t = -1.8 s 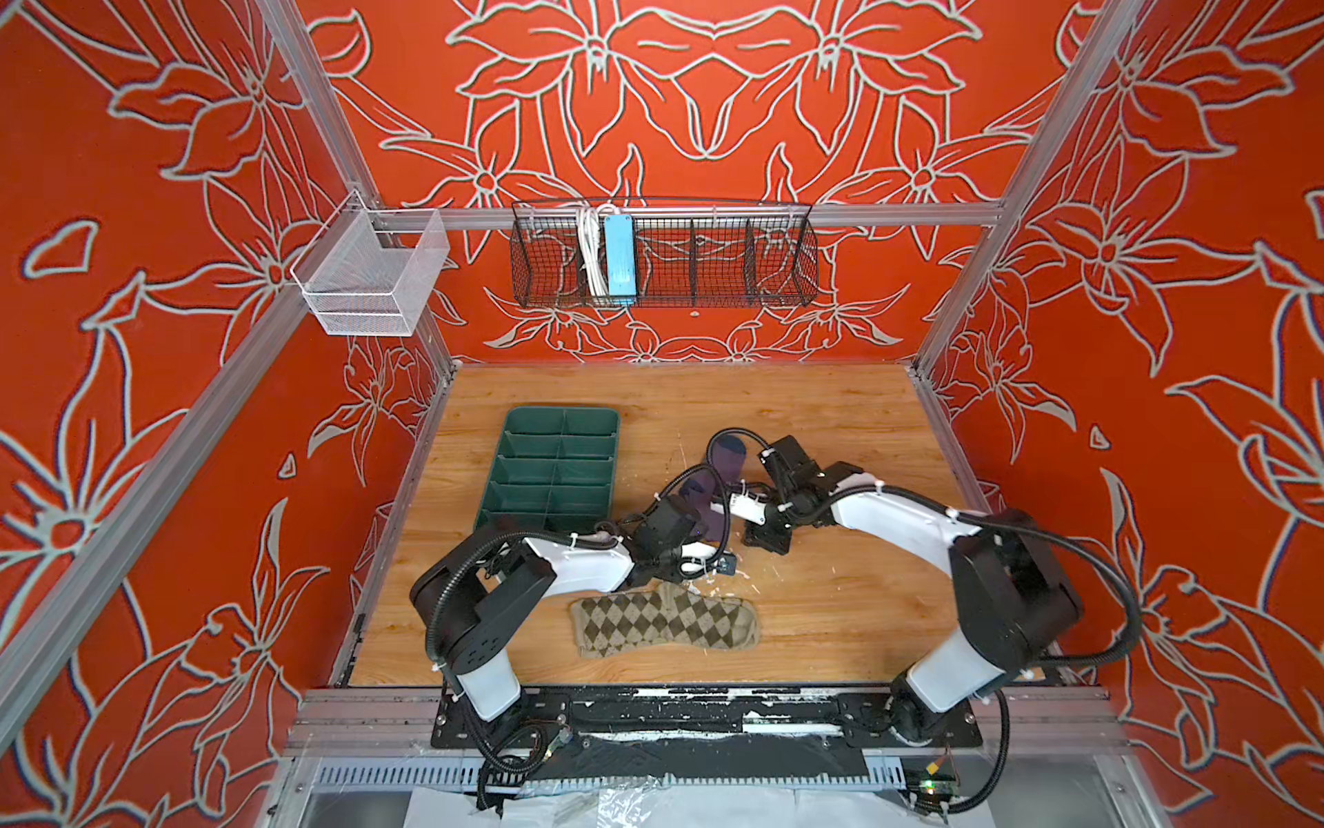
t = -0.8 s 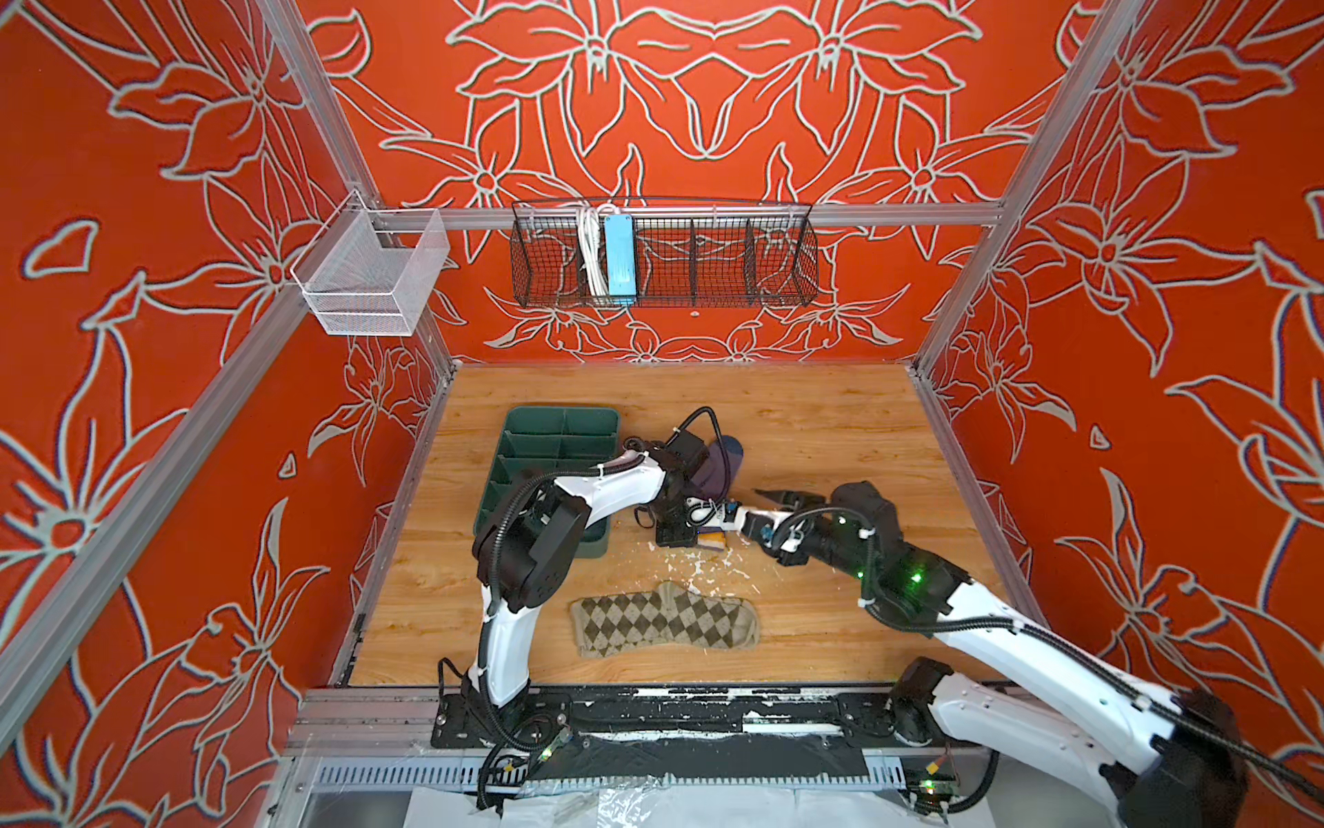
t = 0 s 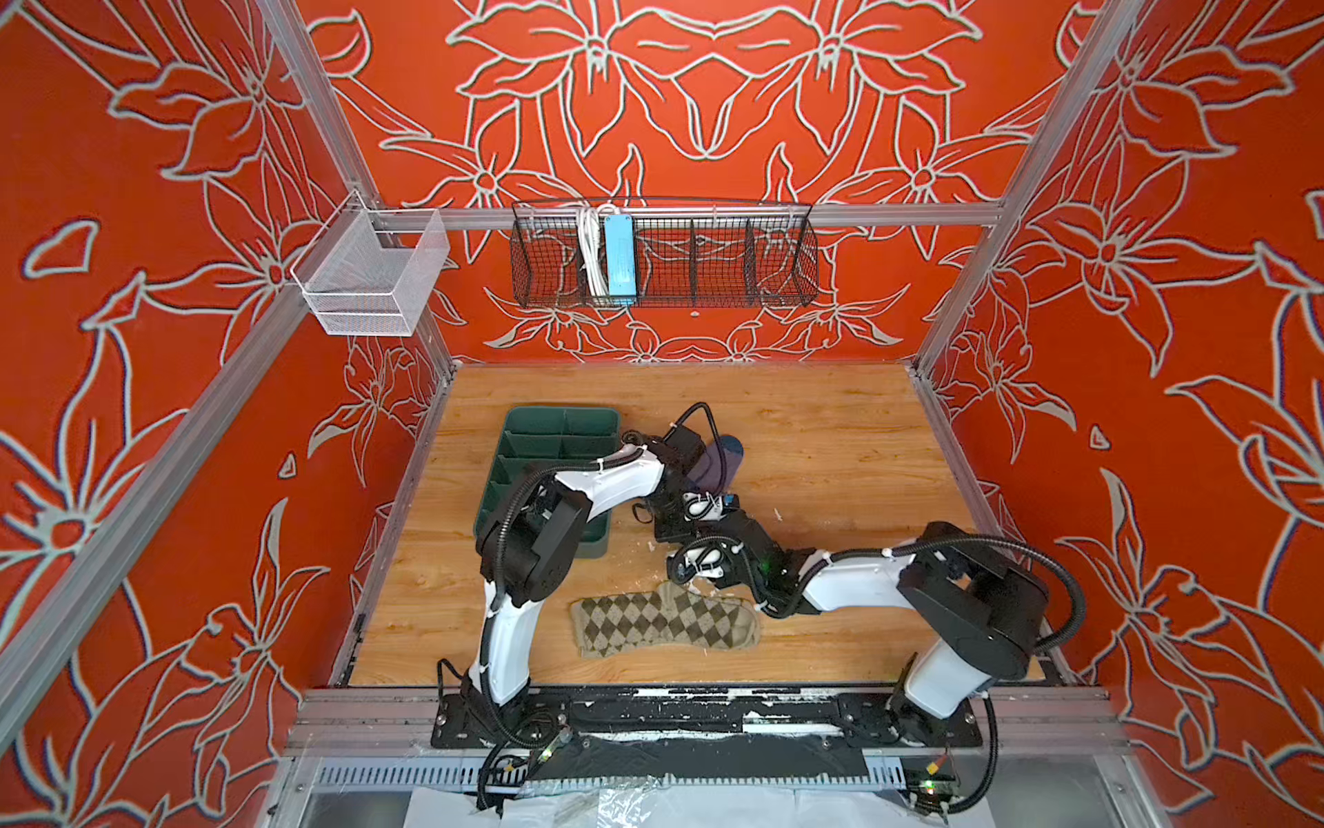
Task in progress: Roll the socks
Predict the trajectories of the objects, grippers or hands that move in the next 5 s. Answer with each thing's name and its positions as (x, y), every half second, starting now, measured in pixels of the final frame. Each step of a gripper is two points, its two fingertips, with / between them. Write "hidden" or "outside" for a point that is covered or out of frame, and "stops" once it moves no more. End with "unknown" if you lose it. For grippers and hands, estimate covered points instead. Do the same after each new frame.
purple sock: (710, 491) (711, 492) (718, 503) (720, 522) (722, 522) (722, 522) (722, 513) stops
left gripper: (679, 538)/(662, 538) (674, 537)/(659, 536) (668, 517)/(658, 511) (654, 507)/(644, 496) (701, 582)/(695, 567) (718, 582)/(714, 567) (718, 576)/(711, 565) (713, 568)/(701, 561) (706, 558)/(688, 556) (707, 546)/(690, 546) (703, 546)/(686, 544)
right gripper: (679, 565)/(683, 553) (678, 561)/(683, 549) (712, 563)/(716, 551) (729, 564)/(736, 554) (733, 561)/(741, 552) (734, 559)/(743, 551) (747, 542)/(756, 532) (767, 519)/(777, 501) (773, 516)/(784, 489) (716, 586)/(722, 566) (696, 584)/(702, 570)

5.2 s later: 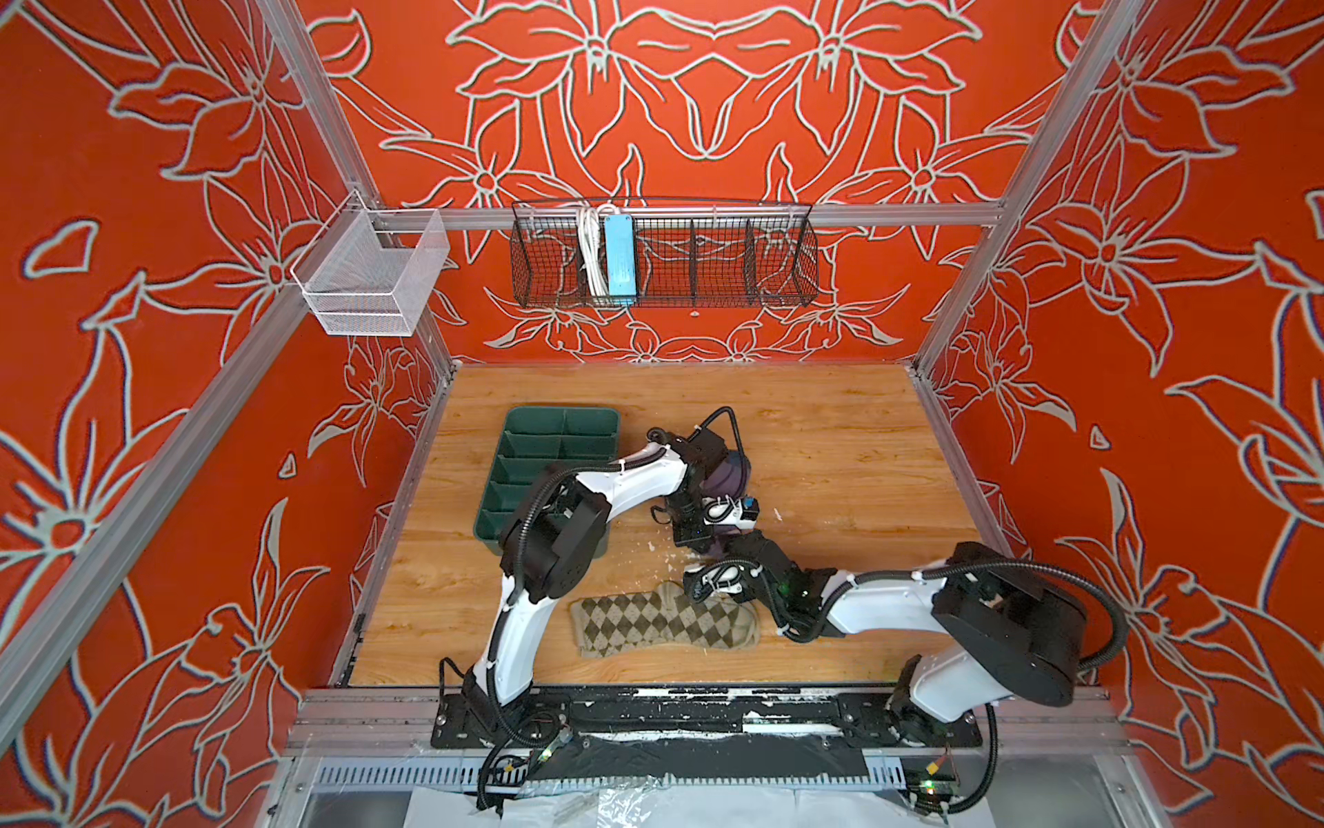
left gripper: (701, 546)/(685, 544) (693, 544)/(676, 542) (689, 507)/(674, 509) (708, 524)/(694, 522) (726, 542)/(714, 534) (745, 559)/(734, 546) (736, 556)/(724, 546) (720, 549)/(704, 546) (708, 542)/(690, 543) stops
right gripper: (689, 582)/(695, 567) (681, 567)/(687, 555) (705, 563)/(712, 551) (714, 557)/(722, 546) (723, 551)/(732, 542) (732, 544)/(743, 538) (750, 526)/(763, 518) (784, 491)/(801, 480) (796, 482)/(813, 466) (732, 557)/(739, 541) (704, 553)/(710, 541)

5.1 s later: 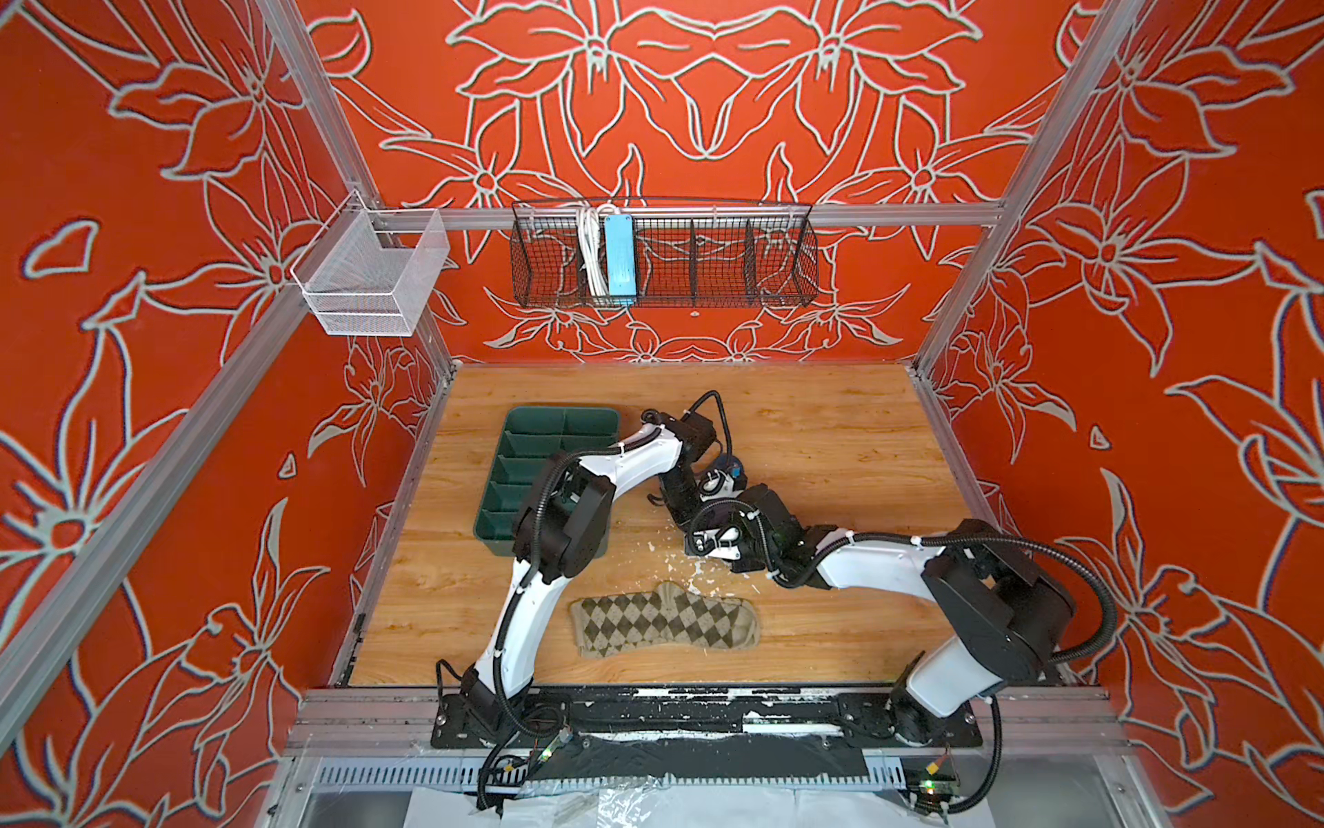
left gripper: (705, 532)/(691, 534) (697, 507)/(683, 509) (631, 449)/(616, 449) (670, 519)/(661, 511) (710, 588)/(705, 573) (732, 565)/(723, 553) (733, 563)/(723, 552) (725, 557)/(713, 549) (716, 549)/(702, 545) (707, 542)/(691, 541) (698, 531)/(683, 532)
right gripper: (699, 551)/(705, 538) (705, 551)/(712, 538) (720, 561)/(726, 551) (726, 551)/(734, 542) (732, 540)/(743, 534) (736, 539)/(746, 532) (750, 546)/(760, 539) (735, 557)/(744, 547) (712, 568)/(720, 556) (689, 579)/(696, 565) (685, 572)/(691, 559)

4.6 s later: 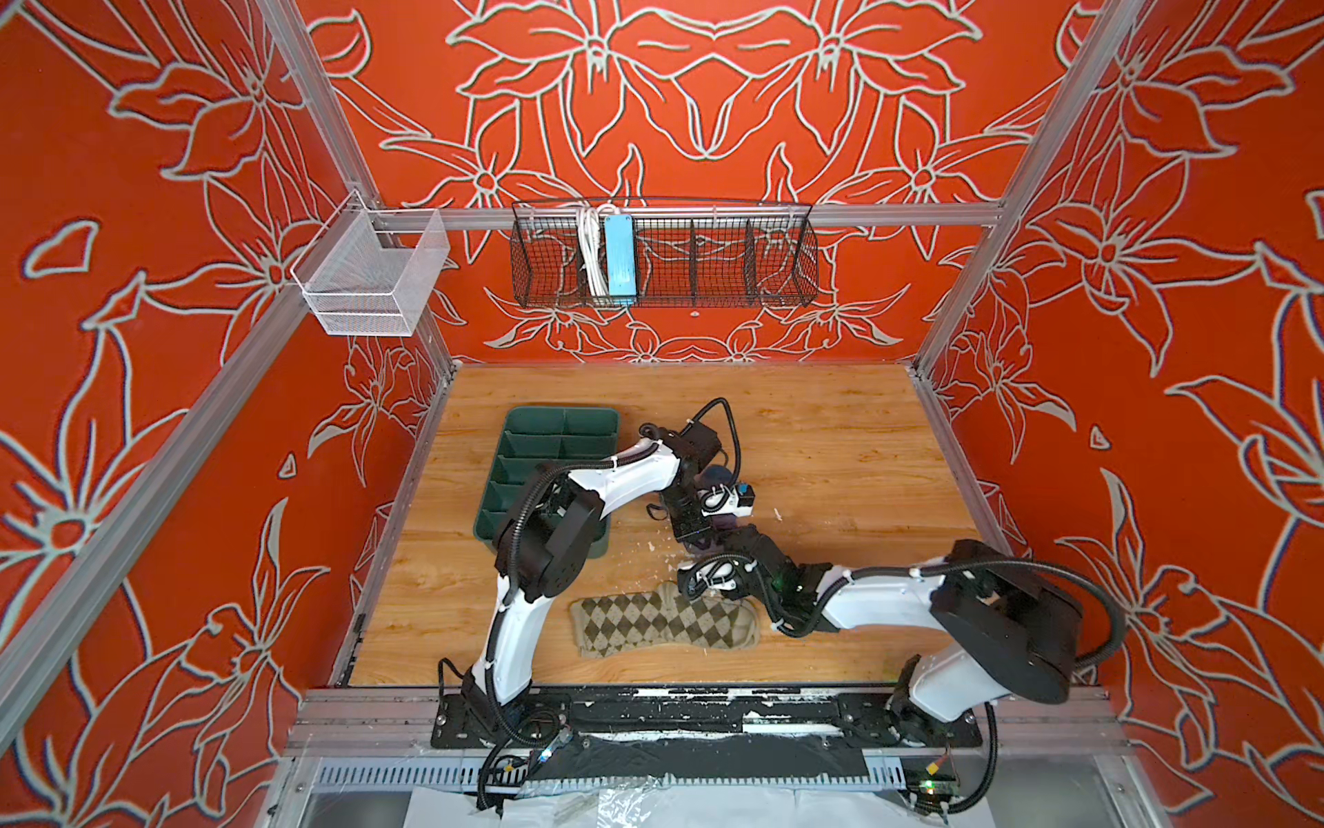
purple sock: (718, 509) (715, 514) (717, 524) (721, 539) (724, 542) hidden hidden (734, 540) (729, 538) (722, 537) (719, 535)
left gripper: (705, 540)/(689, 540) (697, 528)/(682, 530) (690, 526)/(677, 524) (686, 531)/(675, 522) (730, 573)/(723, 559) (747, 563)/(737, 551) (742, 558)/(730, 550) (721, 562)/(703, 562) (718, 549)/(702, 549) (711, 538)/(696, 538) (705, 525)/(691, 526)
right gripper: (685, 582)/(691, 567) (685, 570)/(691, 557) (700, 564)/(707, 553) (725, 561)/(733, 553) (733, 552)/(743, 544) (739, 543)/(749, 537) (763, 522)/(775, 513) (786, 471)/(803, 455) (734, 551)/(742, 535) (706, 561)/(712, 546) (710, 560)/(716, 546)

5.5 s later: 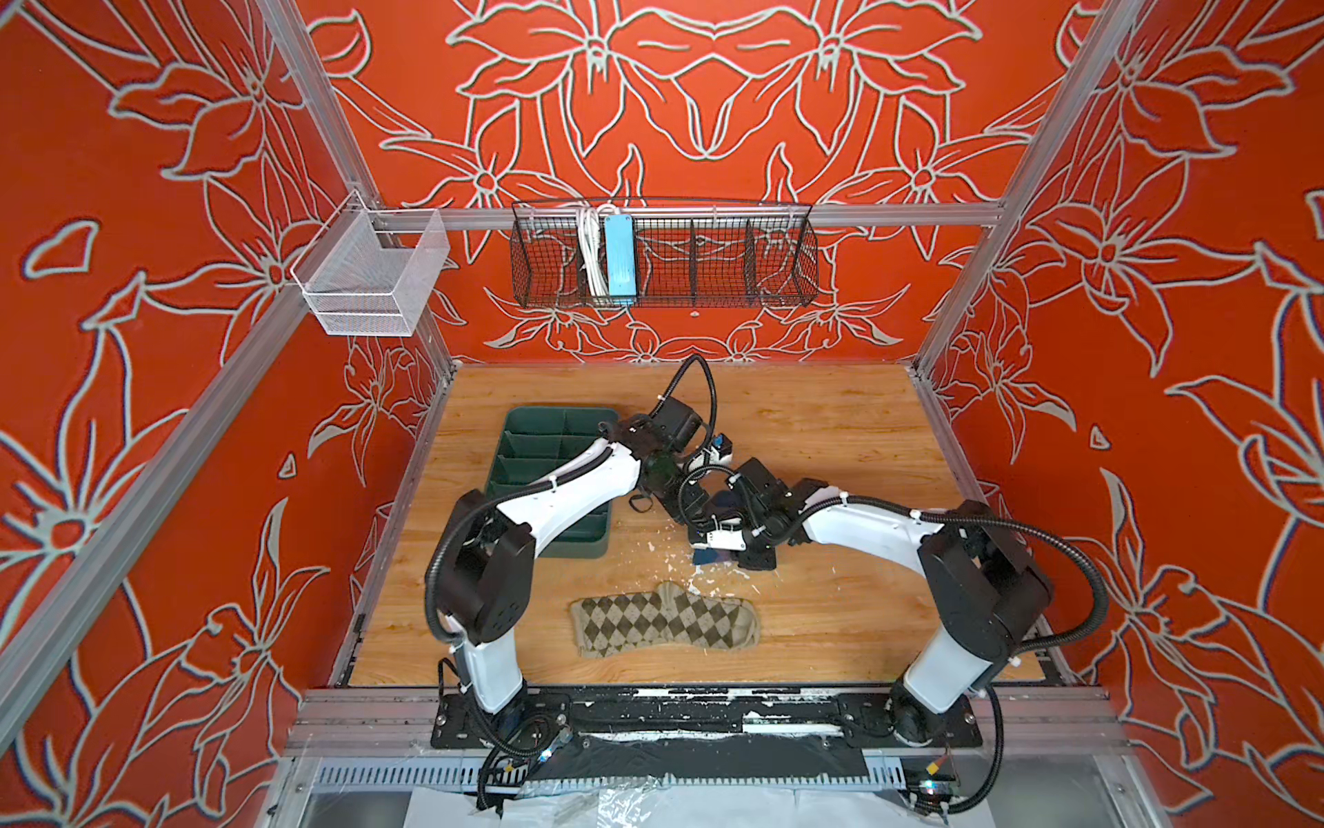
left gripper: (699, 511)/(685, 513) (684, 534)/(673, 531) (715, 553)/(706, 543) (753, 555)/(743, 544) (747, 558)/(733, 551) (722, 566)/(703, 566) (719, 549)/(703, 550) (715, 544)/(701, 546) (711, 542)/(696, 544) (693, 543)/(678, 546) (660, 504)/(642, 512)
right gripper: (720, 561)/(726, 549) (733, 552)/(742, 543) (740, 542)/(750, 535) (745, 532)/(755, 526) (763, 519)/(775, 511) (795, 467)/(811, 452) (776, 511)/(789, 494) (725, 566)/(732, 550) (714, 562)/(720, 548) (718, 566)/(722, 552) (728, 560)/(734, 549)

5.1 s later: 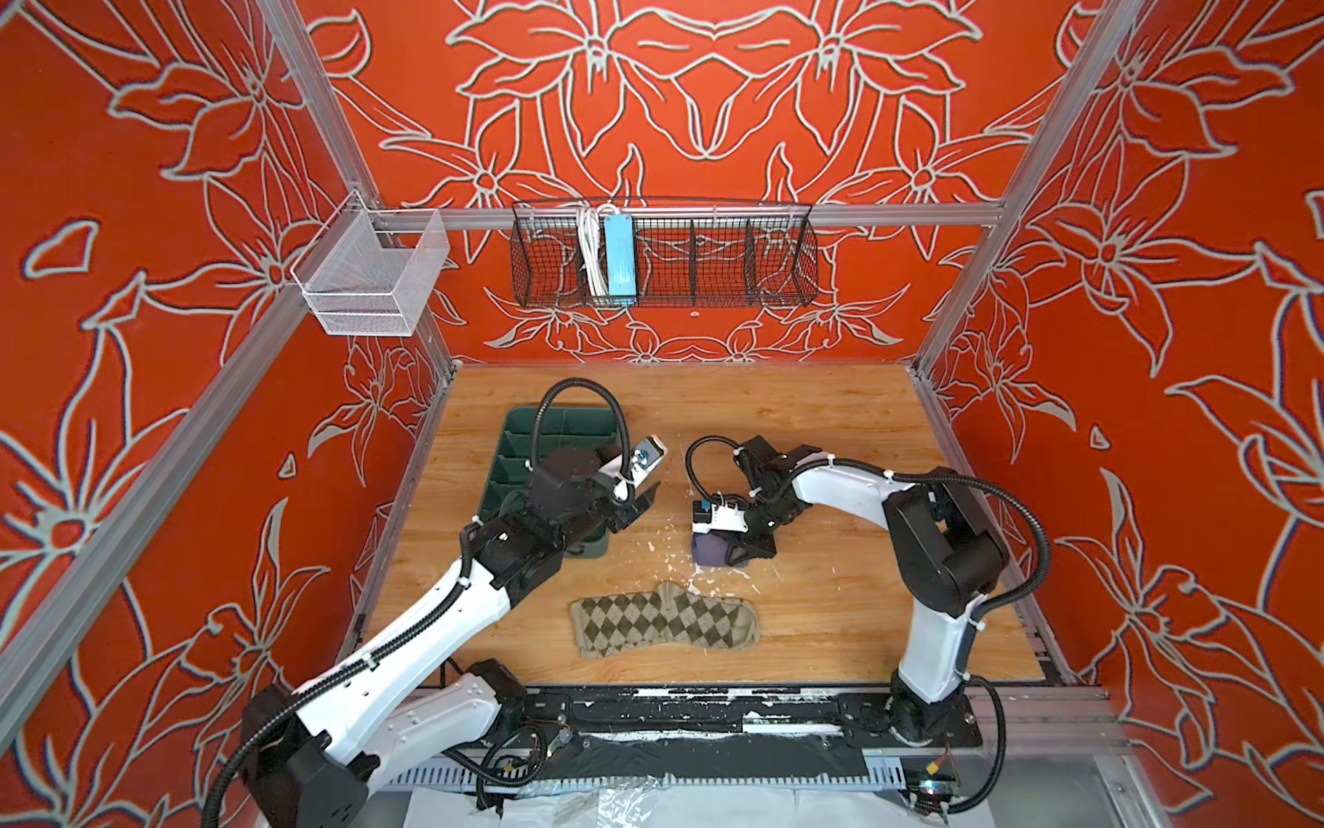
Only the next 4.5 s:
left gripper: (654, 497)/(635, 505) (715, 564)/(707, 552) (739, 565)/(730, 552) (731, 563)/(717, 556) (716, 563)/(697, 563) (717, 553)/(701, 554) (717, 543)/(702, 545) (709, 535)/(695, 537) (703, 518)/(687, 522) (668, 487)/(653, 493)
right gripper: (730, 559)/(737, 549) (737, 555)/(745, 546) (742, 551)/(752, 543) (772, 506)/(791, 492) (809, 449)/(838, 428) (762, 522)/(778, 503) (720, 576)/(726, 559) (703, 560)/(710, 546) (713, 560)/(719, 547) (726, 557)/(732, 546)

